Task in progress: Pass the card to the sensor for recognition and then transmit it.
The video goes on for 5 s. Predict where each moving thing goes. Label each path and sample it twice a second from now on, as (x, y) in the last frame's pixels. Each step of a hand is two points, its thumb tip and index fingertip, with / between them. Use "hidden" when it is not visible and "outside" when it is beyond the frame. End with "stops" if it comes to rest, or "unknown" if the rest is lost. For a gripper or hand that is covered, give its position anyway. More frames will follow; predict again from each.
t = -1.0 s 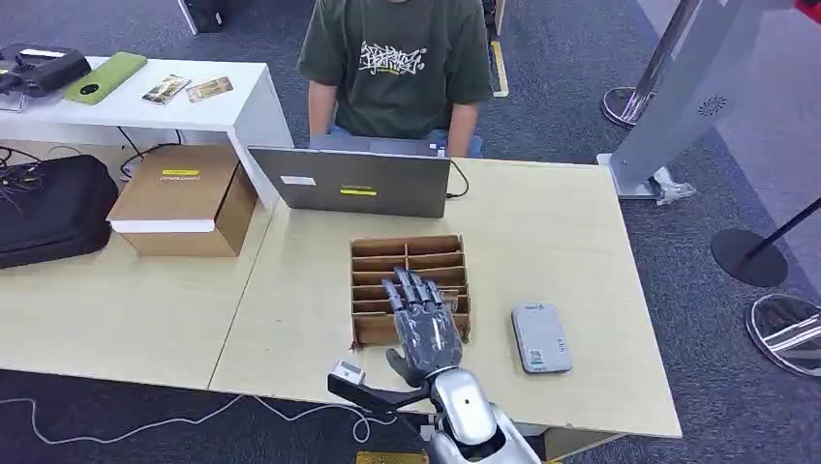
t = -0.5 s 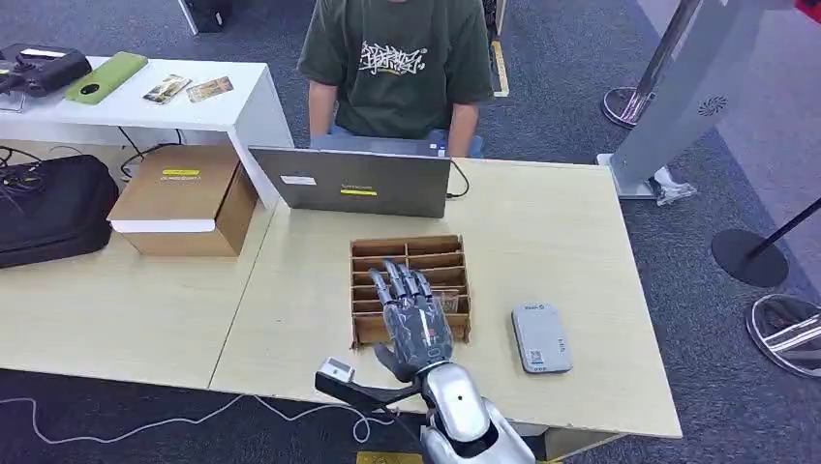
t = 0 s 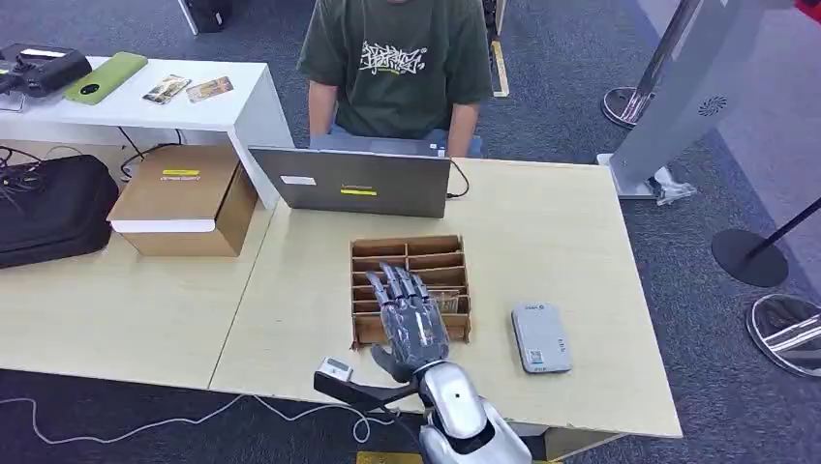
five-fingered robot hand: (375, 346)/(371, 274) (375, 349)/(363, 281) (366, 351)/(350, 279) (357, 343)/(340, 277) (368, 342)/(355, 275) (373, 341)/(361, 274) (373, 338)/(361, 269) (374, 340)/(361, 272) (375, 341)/(362, 274) stops

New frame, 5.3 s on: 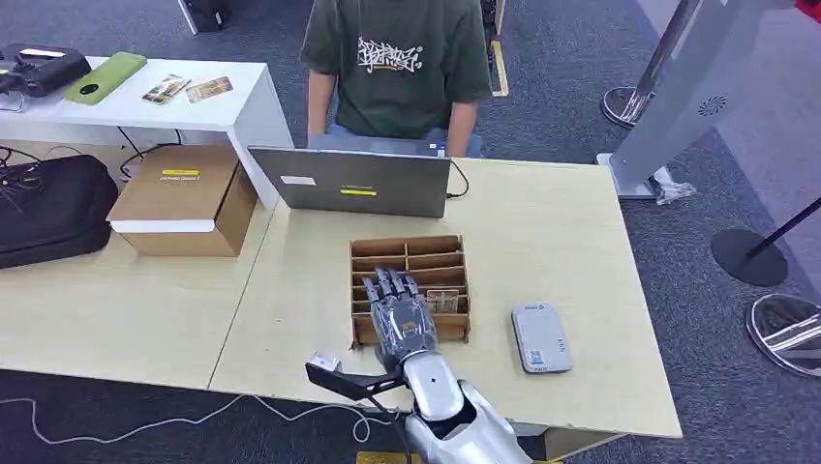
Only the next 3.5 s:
brown printed card: hidden hidden (373, 317) (399, 280) (437, 245) (513, 209) (520, 137) (480, 74)
five-fingered robot hand: (380, 343)/(366, 279) (382, 336)/(371, 294) (384, 328)/(376, 308) (411, 291)/(407, 273) (451, 257)/(451, 242) (527, 223)/(536, 210) (532, 151)/(542, 137) (489, 87)/(496, 70)
human hand on the right: outside outside outside outside (490, 148)/(500, 152) (497, 117)/(505, 123) (508, 126)/(516, 136) (464, 77)/(475, 87)

